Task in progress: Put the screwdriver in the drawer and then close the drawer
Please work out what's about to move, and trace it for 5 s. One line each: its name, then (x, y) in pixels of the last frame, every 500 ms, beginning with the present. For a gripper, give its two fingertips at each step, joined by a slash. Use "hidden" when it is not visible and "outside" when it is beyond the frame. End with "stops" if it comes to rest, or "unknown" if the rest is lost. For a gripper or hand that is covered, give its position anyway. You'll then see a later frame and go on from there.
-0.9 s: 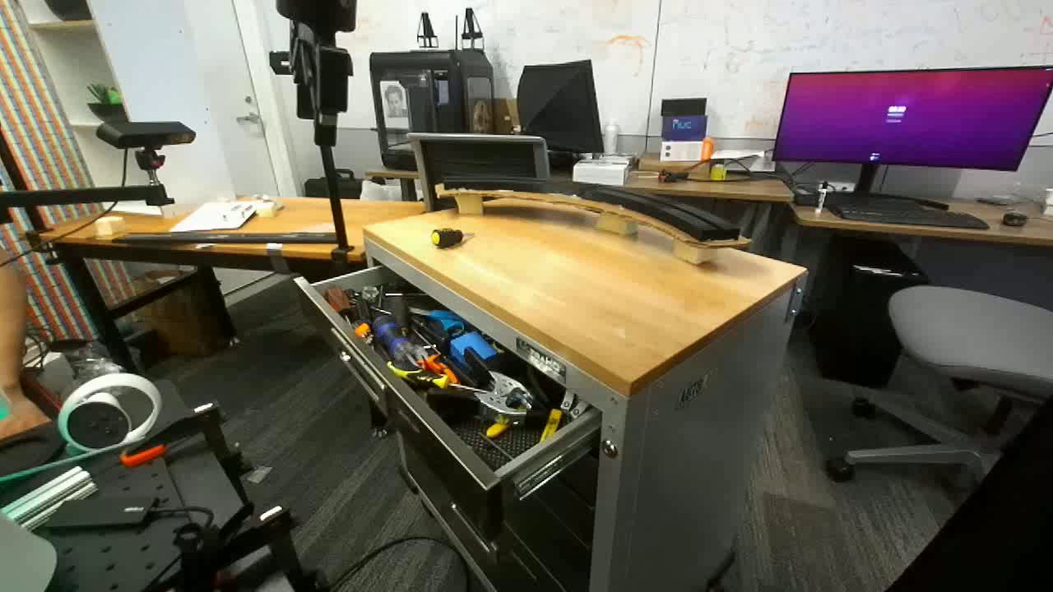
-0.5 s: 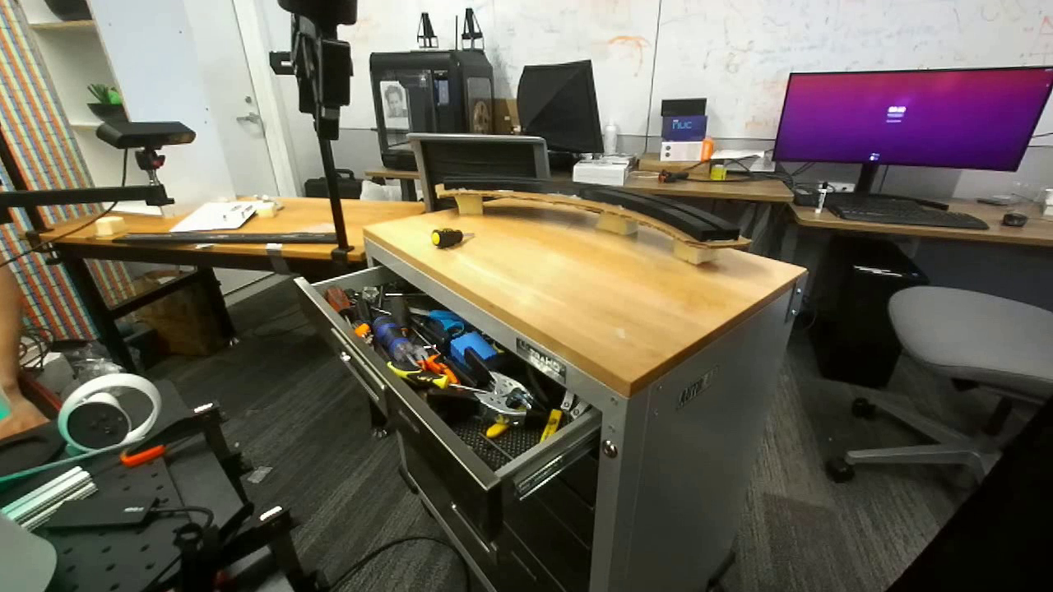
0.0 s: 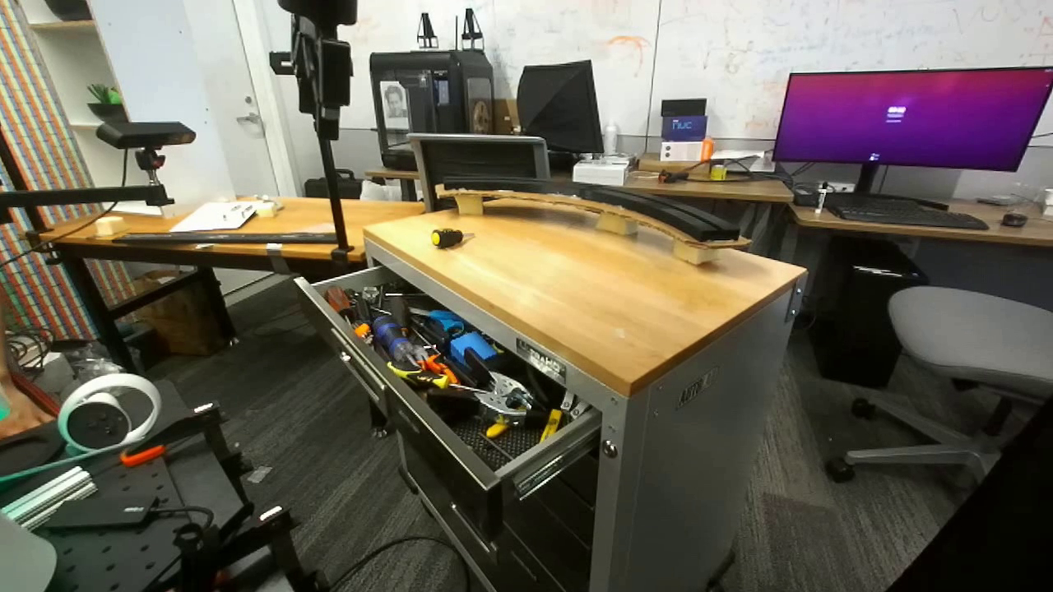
black and yellow stubby screwdriver: (449, 237) (449, 237) (449, 237) (449, 237) (449, 237) (449, 237) (441, 237) (419, 240) (367, 257) (342, 276) (350, 296)
gripper: (330, 140)/(311, 117) (329, 140)/(311, 117) (311, 174)/(284, 153) (358, 198)/(329, 188) (442, 212)/(415, 210) (463, 232)/(444, 230) (463, 234)/(456, 233) (432, 238)/(425, 237) (370, 251)/(360, 251) (353, 261)/(330, 261) (328, 294)/(295, 290)

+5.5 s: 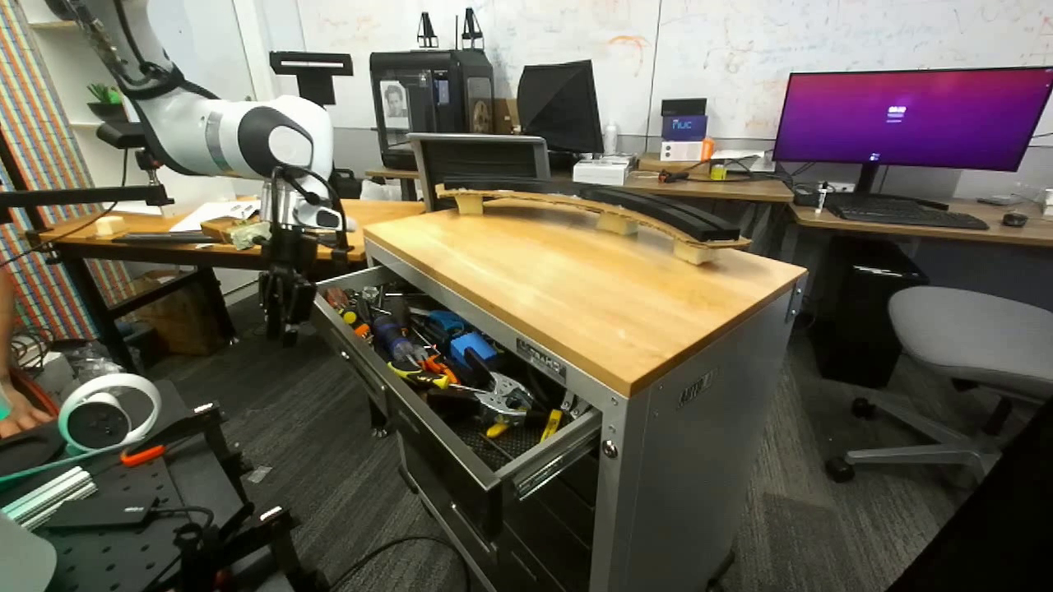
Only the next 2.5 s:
black and yellow stubby screwdriver: (357, 314) (365, 311) (403, 299) hidden hidden hidden
black-fronted metal tool drawer: (446, 372) (457, 368) (476, 357) stops
gripper: (290, 347)/(275, 340) (323, 338)/(321, 338) (370, 319)/(367, 320) (398, 306)/(396, 307) (390, 300)/(382, 305) (334, 261)/(306, 262)

